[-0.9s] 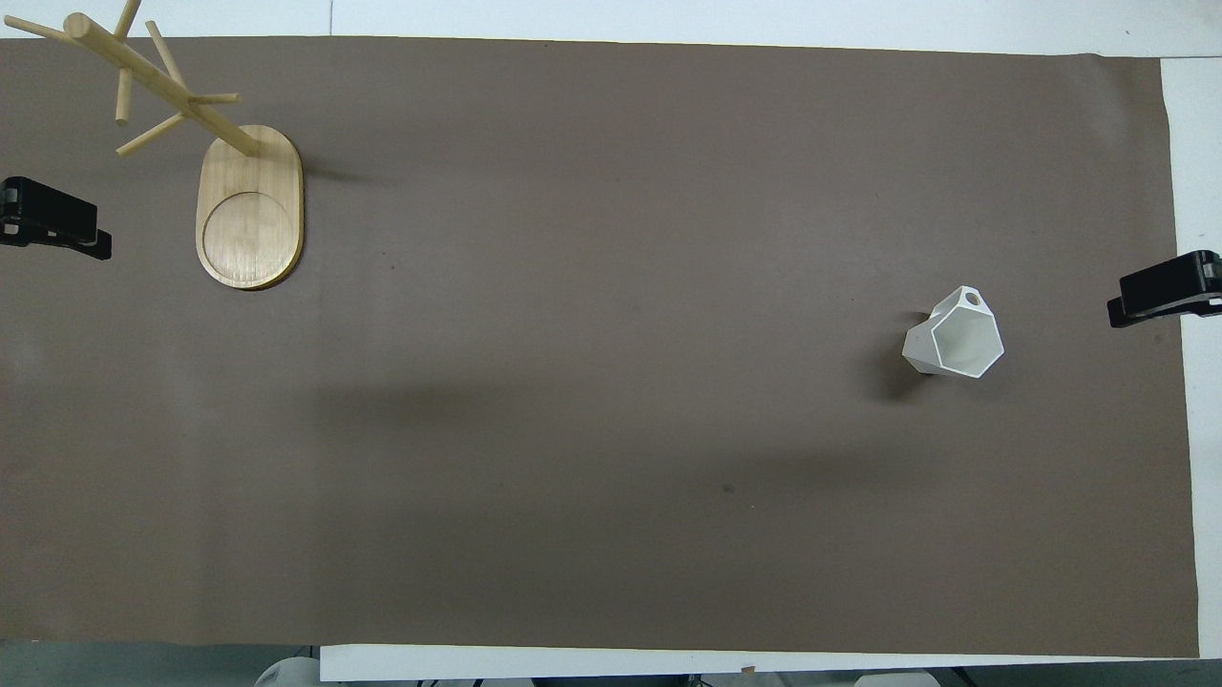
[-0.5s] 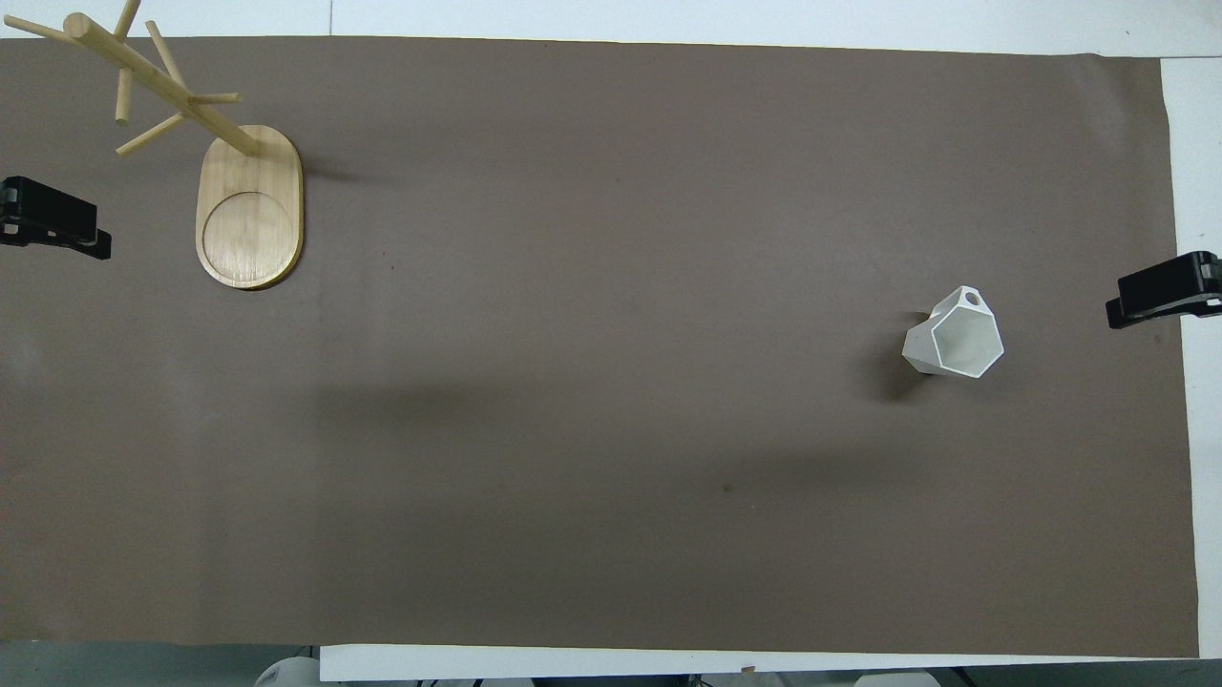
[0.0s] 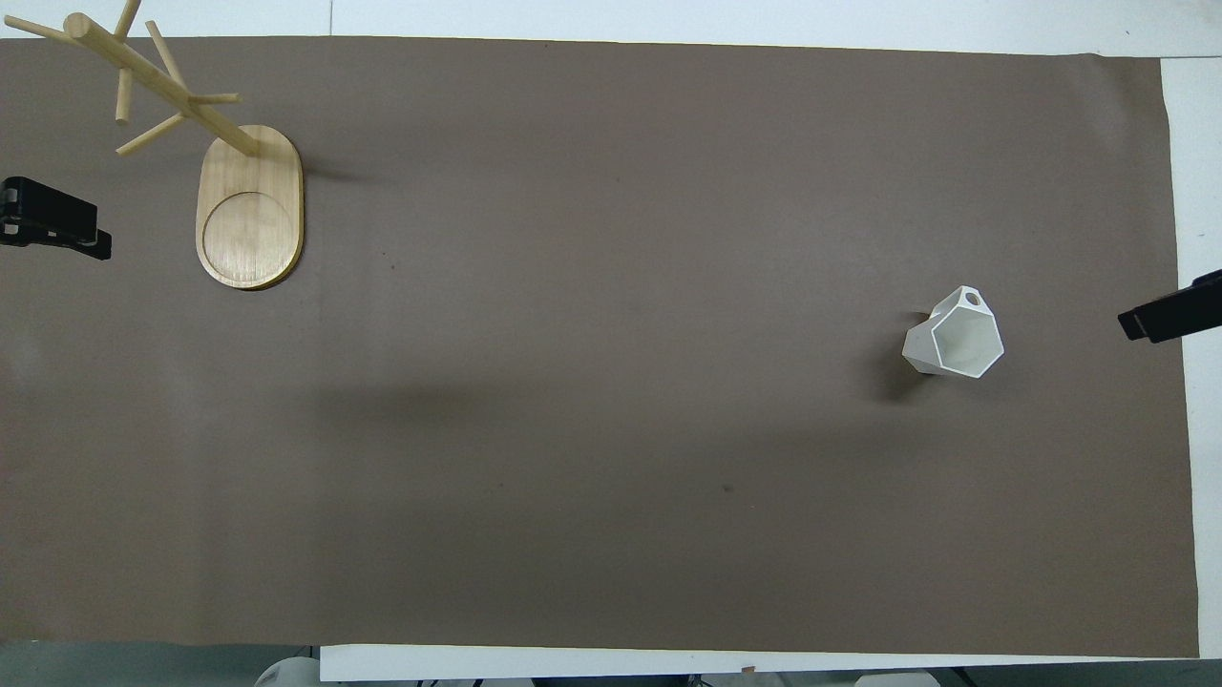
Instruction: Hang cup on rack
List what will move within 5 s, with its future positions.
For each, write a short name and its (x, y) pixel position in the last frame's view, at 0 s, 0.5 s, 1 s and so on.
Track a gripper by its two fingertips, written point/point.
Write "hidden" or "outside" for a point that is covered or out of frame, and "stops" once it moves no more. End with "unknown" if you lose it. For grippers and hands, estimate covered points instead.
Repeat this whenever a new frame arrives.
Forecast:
white faceted cup: (953, 334) (953, 334) (953, 334) (953, 334) (953, 334) (951, 334) (932, 329) (865, 304) (689, 260) (605, 273) (607, 269)
robot's left gripper: (94, 246)/outside (94, 246)/outside (94, 246)/outside (94, 246)/outside (94, 245)/outside (95, 237)/outside (103, 240)/outside (190, 214)/(85, 213) (375, 240)/(273, 249) (539, 264)/(441, 280) (568, 247)/(479, 264)
robot's right gripper: outside/(1136, 323) (1210, 250)/(1189, 324) (1063, 295)/(1067, 366) (996, 314)/(997, 383) (957, 316)/(955, 383) (941, 314)/(938, 382) (917, 318)/(916, 372) (820, 277)/(822, 335) (674, 248)/(665, 315) (606, 260)/(591, 325) (611, 256)/(596, 321)

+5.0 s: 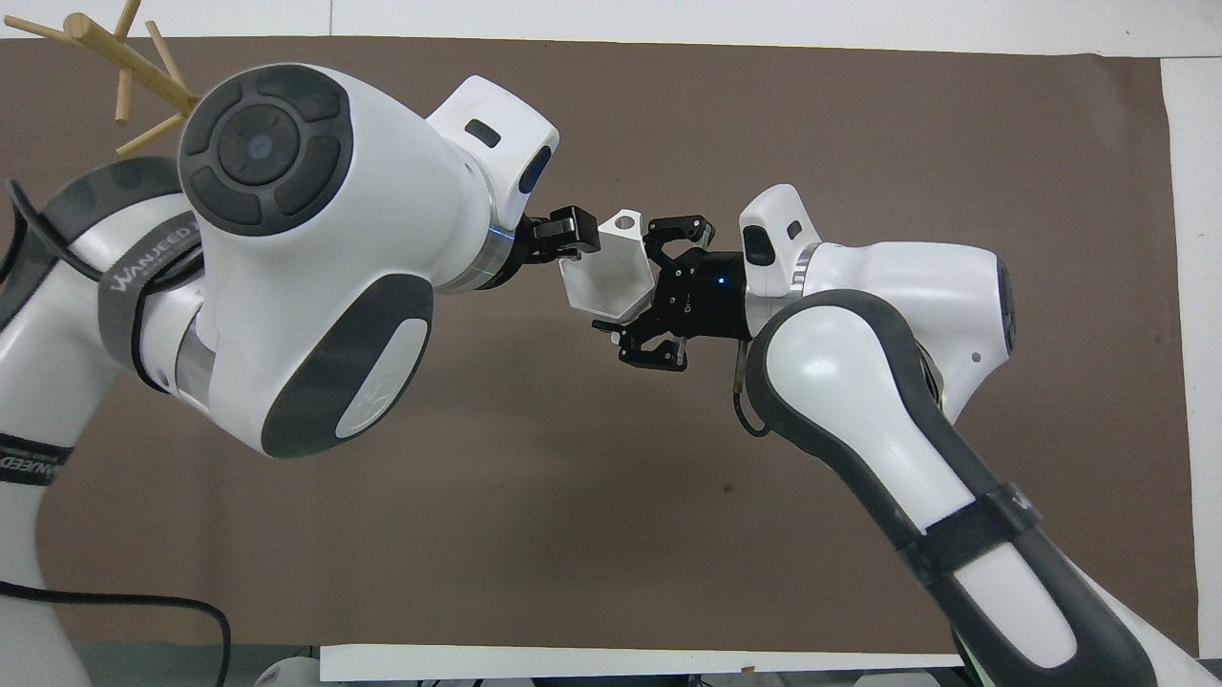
white faceted cup: (607, 269) (606, 271) (597, 271) (529, 242) (410, 190) (333, 161) (289, 137) (265, 121) (238, 129) (241, 115) (239, 125)
robot's left gripper: (567, 246)/(478, 264) (583, 277)/(545, 284) (569, 285)/(565, 286) (496, 264)/(492, 266) (398, 225)/(396, 229) (295, 182)/(293, 185) (271, 162)/(269, 166) (241, 145)/(239, 148) (214, 154)/(212, 157) (219, 141)/(196, 179) (229, 197)/(175, 245)
robot's right gripper: (611, 256)/(596, 321) (611, 256)/(596, 321) (610, 256)/(593, 327) (729, 226)/(718, 306) (997, 224)/(990, 307) (1163, 261)/(1101, 314) outside/(1140, 313) outside/(1158, 318) outside/(1160, 322) outside/(1156, 325) outside/(1150, 324)

